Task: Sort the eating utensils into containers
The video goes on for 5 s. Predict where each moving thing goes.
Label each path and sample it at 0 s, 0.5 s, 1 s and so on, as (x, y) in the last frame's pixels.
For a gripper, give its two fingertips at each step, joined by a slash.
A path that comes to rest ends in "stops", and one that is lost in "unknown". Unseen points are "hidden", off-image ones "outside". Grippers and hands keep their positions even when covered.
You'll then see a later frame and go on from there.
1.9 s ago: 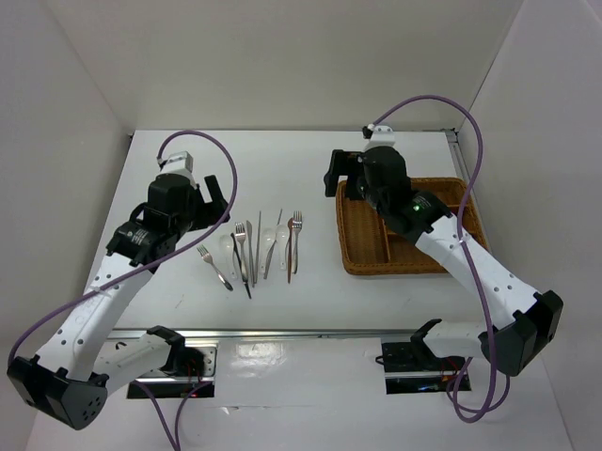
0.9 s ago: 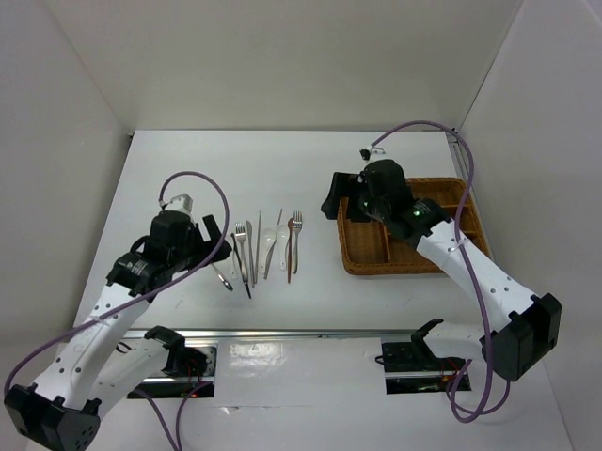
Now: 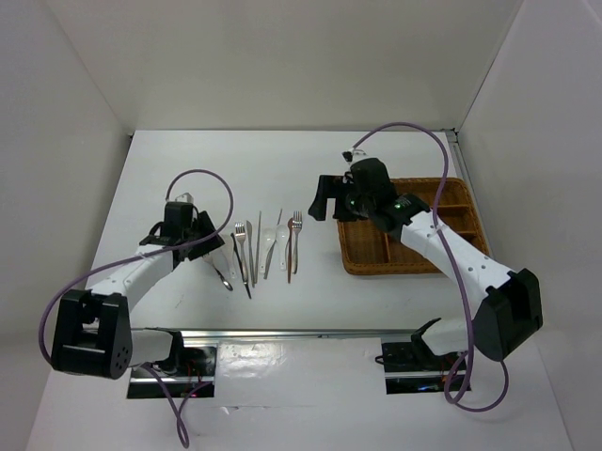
small silver fork: (215, 268) (215, 268) (215, 268) (215, 268) (215, 268) (216, 269) (223, 268) (246, 253) (286, 228) (302, 226) (314, 221)
robot's left gripper: (208, 249)/(222, 241) (210, 248)/(224, 240) (195, 245)/(210, 234) (201, 266)/(212, 257) (207, 269)/(215, 262) (214, 264)/(214, 264) (214, 266)/(214, 266) (241, 243)/(241, 243) (283, 223)/(283, 223) (301, 222)/(301, 222) (305, 218)/(308, 216)
robot's right gripper: (310, 211)/(338, 211) (309, 210)/(337, 209) (308, 210)/(336, 209) (308, 210)/(337, 208) (308, 211)/(336, 210) (312, 214)/(340, 214) (319, 211)/(348, 213) (337, 204)/(367, 211) (309, 229)/(330, 223) (299, 236)/(317, 228) (304, 232)/(304, 232)

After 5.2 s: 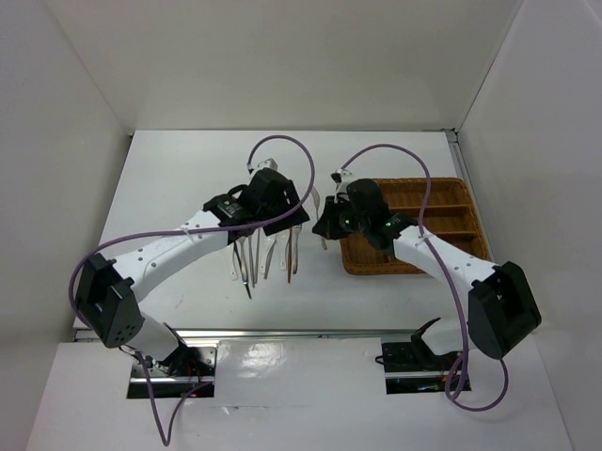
small silver fork: (320, 218) (352, 215) (351, 230) stops
large silver fork: (243, 252) (243, 252) (243, 252) (243, 252) (243, 252) (243, 252) (243, 252) (249, 244) (268, 238) (292, 236) (303, 233)
robot's left gripper: (287, 224)/(307, 216) (222, 225)/(245, 215) (231, 227)/(251, 222) (228, 223)/(243, 218) (228, 218)/(240, 215) (233, 220)/(243, 218) (235, 227)/(242, 225) (242, 222)/(243, 222) (254, 201)/(254, 201) (281, 201)/(281, 201) (290, 202)/(290, 202)
robot's right gripper: (315, 229)/(315, 229) (359, 220)/(359, 220) (348, 223)/(366, 224) (345, 215)/(364, 216) (344, 215)/(364, 216) (344, 218)/(363, 218) (343, 218)/(362, 219) (337, 217)/(356, 217) (293, 223)/(310, 219) (289, 229)/(307, 221) (297, 239)/(301, 237)

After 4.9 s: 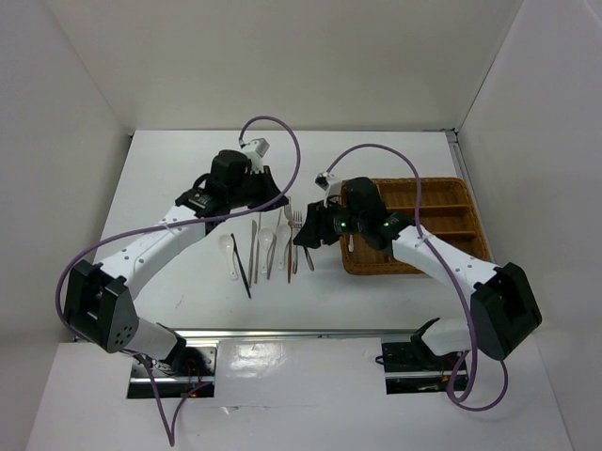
large silver fork: (299, 234) (318, 228) (359, 222) (367, 229) (369, 235) stops
large silver fork: (296, 241) (296, 241) (296, 241) (296, 241) (296, 241) (298, 241) (302, 240) (308, 235) (314, 230) (325, 222) (348, 217)
robot's left gripper: (288, 201)/(288, 201) (279, 197)/(296, 197) (272, 207)/(291, 208) (286, 207)/(304, 209) (288, 210)/(304, 212) (292, 218)/(304, 219) (301, 219)/(302, 219) (305, 214)/(305, 214) (310, 204)/(310, 204) (317, 190)/(317, 190) (321, 188)/(327, 189)
robot's right gripper: (293, 241)/(304, 236) (315, 229)/(316, 229) (369, 216)/(370, 216) (361, 228)/(364, 228) (348, 226)/(365, 226) (347, 222)/(364, 222) (347, 221)/(363, 221) (343, 218)/(360, 218) (318, 224)/(338, 221) (310, 227)/(331, 223) (325, 225)/(327, 225)

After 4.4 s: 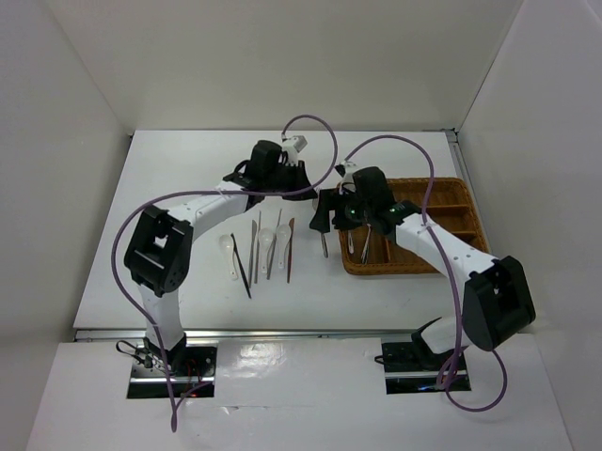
large silver fork: (320, 223) (343, 218) (366, 213) (363, 224) (357, 233) stops
white ceramic spoon: (229, 255) (229, 255) (229, 255) (229, 255) (229, 255) (229, 255) (229, 255) (230, 251) (232, 245) (247, 211) (291, 215)
robot's left gripper: (317, 195)/(317, 195) (324, 186)/(324, 186) (300, 188)/(315, 189) (270, 196)/(285, 195) (255, 220)/(269, 219) (219, 230)/(232, 226) (214, 242)/(223, 238) (218, 244)/(225, 241) (223, 235)/(224, 235) (242, 196)/(242, 196) (286, 199)/(286, 199)
robot's right gripper: (310, 225)/(331, 222) (323, 225)/(323, 225) (362, 218)/(365, 218) (359, 227)/(368, 227) (333, 216)/(359, 214) (327, 217)/(353, 215) (325, 220)/(350, 218) (322, 216)/(347, 214) (317, 214)/(342, 212) (288, 213)/(309, 206) (292, 226)/(312, 220)

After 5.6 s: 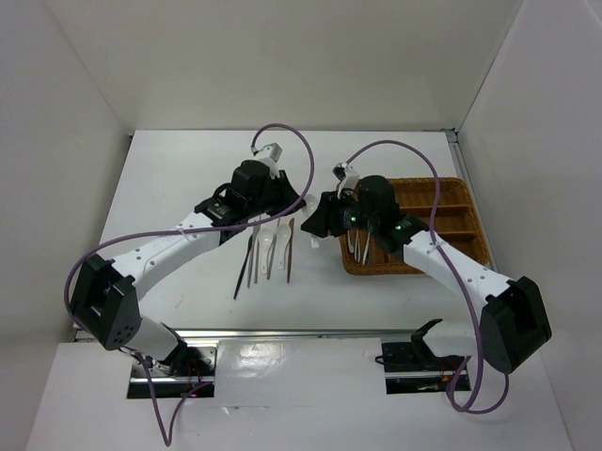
white ceramic spoon: (311, 220) (322, 220) (388, 194) (404, 196) (410, 199) (407, 202) (407, 202) (407, 202) (407, 202) (407, 202) hidden
white ceramic spoon: (265, 249) (265, 249) (265, 249) (265, 249) (265, 249) (265, 249) (265, 249) (265, 249) (265, 249) (271, 245) (275, 234)
robot's left gripper: (303, 202)/(304, 202) (288, 208)/(306, 206) (247, 204)/(273, 198) (225, 207)/(250, 198) (220, 215)/(244, 205) (231, 215)/(254, 210) (247, 217)/(264, 214) (252, 228)/(263, 226) (256, 237)/(265, 235) (264, 234)/(265, 234) (264, 213)/(265, 213)
robot's right gripper: (301, 226)/(310, 224) (321, 229)/(321, 229) (381, 201)/(381, 201) (399, 199)/(399, 199) (407, 203)/(407, 203) (401, 186)/(407, 200) (393, 180)/(404, 191) (381, 185)/(394, 193) (380, 186)/(393, 193) (375, 188)/(388, 194) (316, 205)/(330, 204)

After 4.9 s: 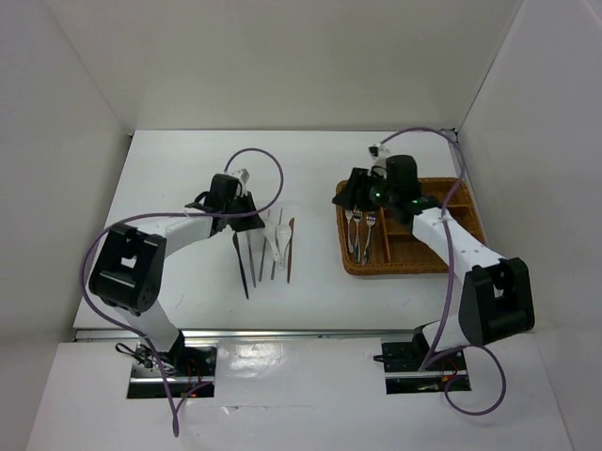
white ceramic spoon: (272, 237) (287, 226) (299, 211) (324, 199) (409, 193) (409, 197) (404, 198) (404, 198) (404, 198) hidden (404, 198)
white ceramic spoon: (283, 245) (283, 245) (283, 245) (283, 245) (283, 245) (283, 245) (283, 245) (283, 245) (283, 245) (286, 243) (284, 225)
robot's left gripper: (263, 225)/(264, 224) (279, 205)/(280, 205) (291, 192)/(291, 192) (280, 195)/(299, 193) (265, 204)/(285, 200) (264, 204)/(285, 201) (264, 212)/(284, 210) (270, 229)/(286, 228) (276, 233)/(286, 233) (283, 230)/(283, 230) (276, 213)/(276, 212)
robot's right gripper: (333, 200)/(346, 201) (296, 213)/(311, 210) (288, 218)/(300, 215) (314, 202)/(314, 202) (406, 193)/(406, 194) (405, 201)/(405, 202) (401, 188)/(406, 200) (378, 185)/(389, 194) (373, 189)/(384, 197) (367, 191)/(378, 197) (318, 210)/(335, 212)

